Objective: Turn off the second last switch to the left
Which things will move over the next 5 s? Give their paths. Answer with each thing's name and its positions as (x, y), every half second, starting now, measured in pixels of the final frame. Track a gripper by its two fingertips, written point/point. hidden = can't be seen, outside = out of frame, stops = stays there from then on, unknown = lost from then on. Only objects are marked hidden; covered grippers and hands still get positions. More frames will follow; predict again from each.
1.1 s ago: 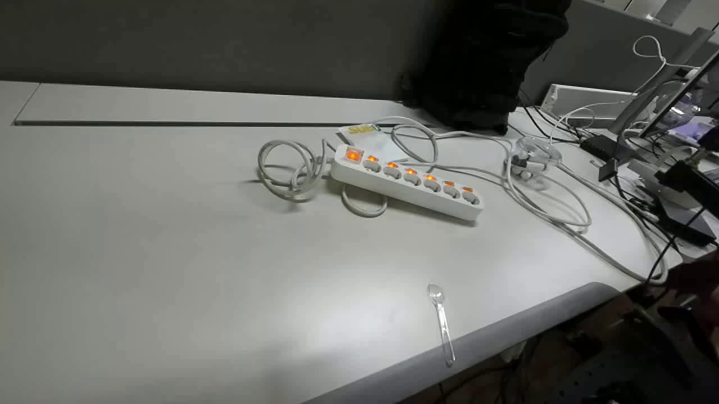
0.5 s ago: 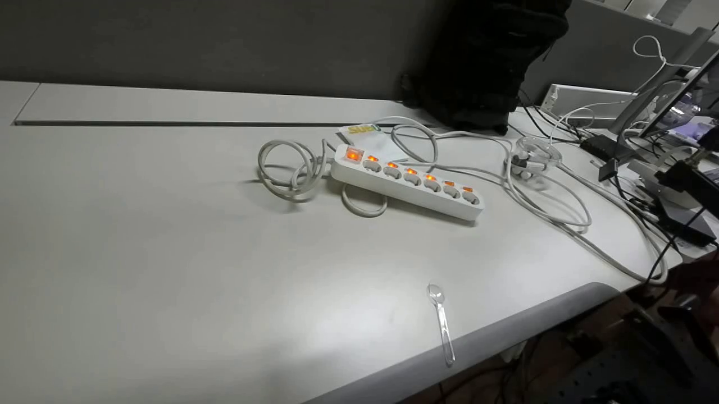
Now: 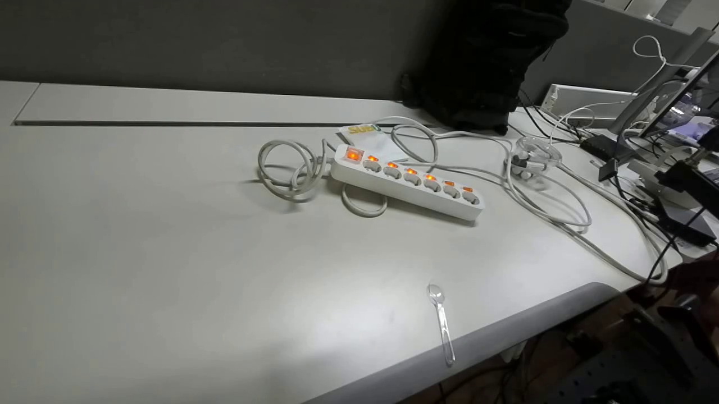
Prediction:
black robot gripper: outside outside (403, 49)/(439, 52) (415, 83)/(421, 84) (412, 94)/(417, 95) (412, 104)/(417, 105) (403, 123)/(408, 124) (394, 142)/(399, 143) (390, 151)/(394, 152) (379, 152)/(384, 153) (372, 152)/(376, 153)

